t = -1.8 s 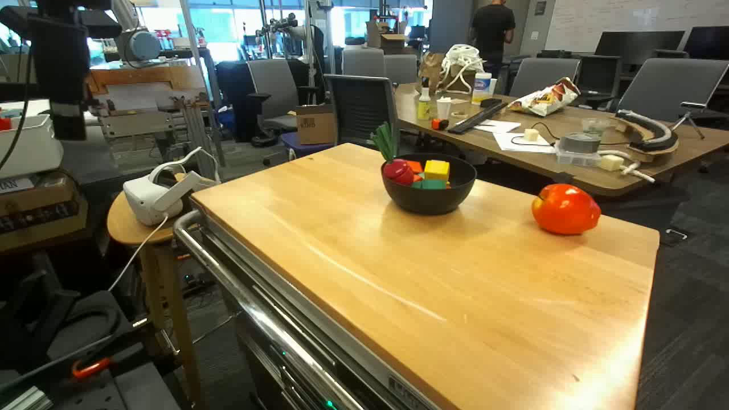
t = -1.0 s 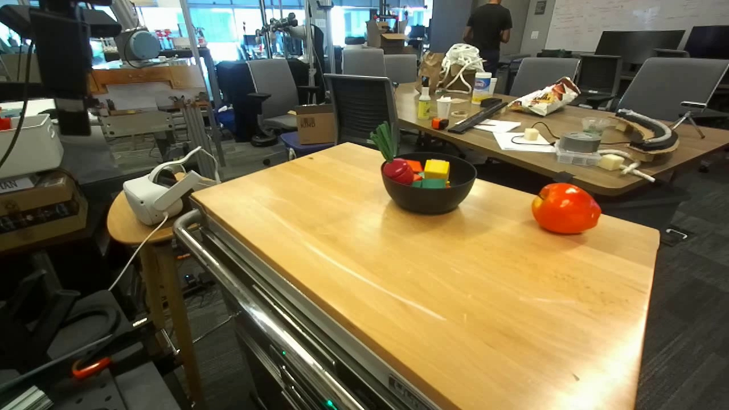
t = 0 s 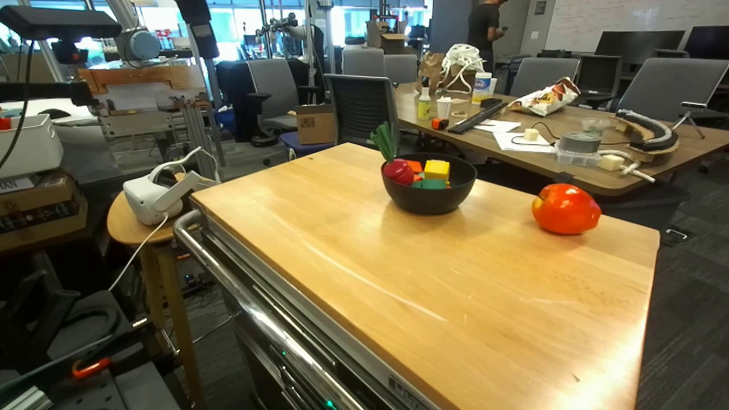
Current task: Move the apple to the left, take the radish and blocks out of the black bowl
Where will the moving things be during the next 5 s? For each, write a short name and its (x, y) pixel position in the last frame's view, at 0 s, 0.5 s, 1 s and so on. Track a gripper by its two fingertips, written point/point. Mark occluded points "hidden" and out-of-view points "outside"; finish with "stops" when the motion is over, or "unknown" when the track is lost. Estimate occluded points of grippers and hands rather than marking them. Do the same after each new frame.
gripper: (214, 57)/(208, 40) (278, 52)/(247, 55) (363, 41)/(323, 57) (363, 49)/(323, 63) (448, 79)/(396, 86) (506, 130)/(457, 123) (504, 136)/(456, 128) (507, 160)/(465, 149) (555, 166)/(510, 154) (585, 194)/(540, 180) (584, 227)/(546, 203)

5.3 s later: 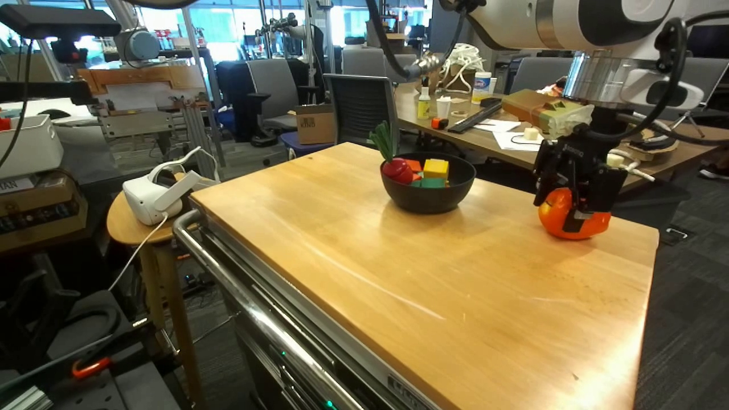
red-orange toy apple: (574, 213) (571, 202) (544, 124) (505, 107) (459, 115) (393, 132) (370, 128) (347, 125) (355, 125) (353, 145) (348, 143)
gripper: (571, 235)/(542, 211) (565, 224)/(540, 201) (562, 144)/(530, 132) (496, 98)/(460, 101) (486, 124)/(442, 129) (410, 142)/(371, 146) (333, 117)/(299, 120) (351, 128)/(321, 131) (368, 128)/(339, 131) (367, 155)/(339, 155) (349, 148)/(324, 142)

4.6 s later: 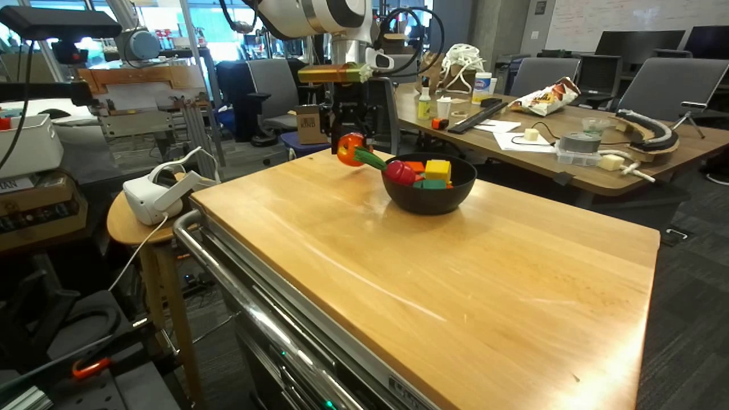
red-orange toy apple: (353, 149) (347, 141) (346, 137) (355, 138) (361, 142) (365, 147) stops
gripper: (365, 157)/(337, 155) (348, 147)/(323, 140) (359, 153)/(337, 148) (365, 152)/(342, 148) (372, 147)/(348, 144) (375, 156)/(351, 153) (375, 157)/(347, 153) (371, 124)/(340, 124) (408, 73)/(369, 82) (406, 80)/(367, 88) (474, 80)/(415, 91)

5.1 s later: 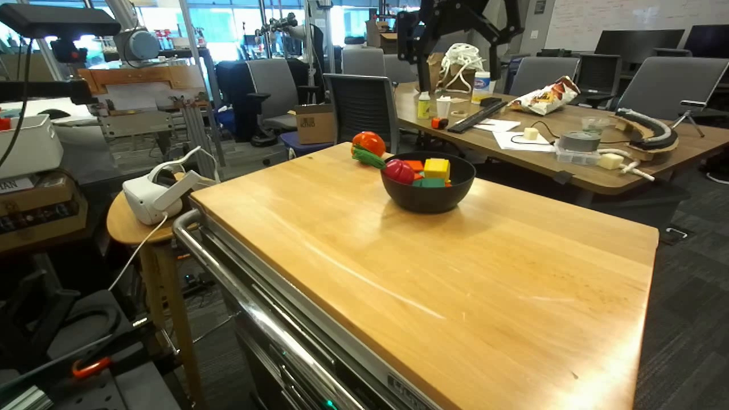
red toy radish with green leaves: (388, 169) (388, 169) (388, 169) (388, 169) (388, 169) (388, 169) (390, 170) (400, 177) (406, 175) (436, 147) (487, 148)
gripper: (494, 82)/(429, 94) (481, 98)/(419, 104) (459, 142)/(405, 128) (450, 151)/(399, 134) (429, 163)/(390, 141) (417, 171)/(386, 150) (411, 189)/(381, 166) (411, 199)/(391, 183) (410, 192)/(395, 180) (438, 163)/(423, 153) (517, 140)/(495, 129)

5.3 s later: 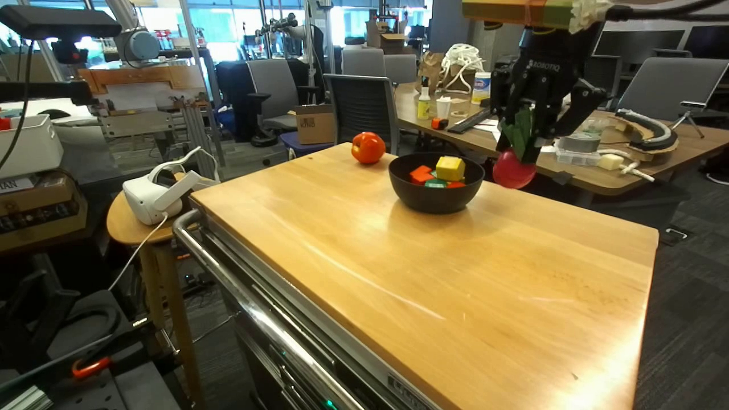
red toy radish with green leaves: (516, 154) (504, 206) stops
yellow block: (450, 170) (450, 170) (450, 170) (450, 170) (450, 170) (450, 170) (450, 170) (449, 170) (449, 164) (428, 135) (374, 111)
gripper: (528, 167)/(505, 157) (515, 217)/(492, 209) (545, 212)/(496, 199) (540, 132)/(487, 123) (507, 124)/(457, 114) (487, 130)/(439, 122) (471, 153)/(426, 145) (465, 178)/(432, 171) (459, 180)/(437, 175) (443, 142)/(421, 141) (371, 113)/(352, 114)

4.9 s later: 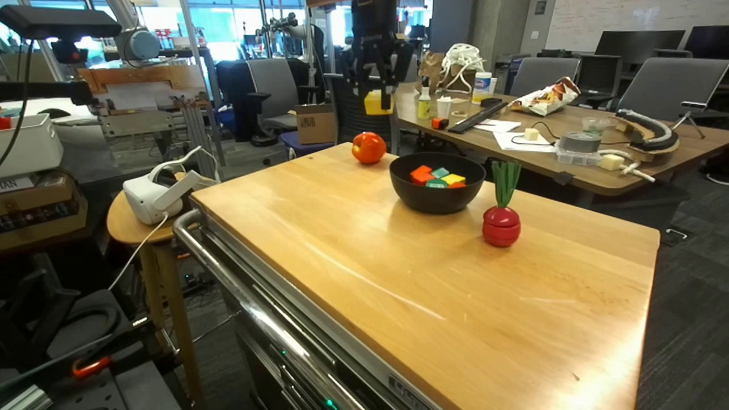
yellow block: (378, 102) (362, 136) (349, 160) (351, 174) stops
gripper: (387, 111)/(367, 112) (358, 145)/(342, 145) (349, 171)/(335, 168) (353, 170)/(336, 166) (386, 143)/(355, 139) (384, 146)/(354, 142) (400, 115)/(365, 120) (415, 131)/(377, 127) (426, 132)/(386, 132) (453, 118)/(405, 119) (455, 160)/(409, 153)

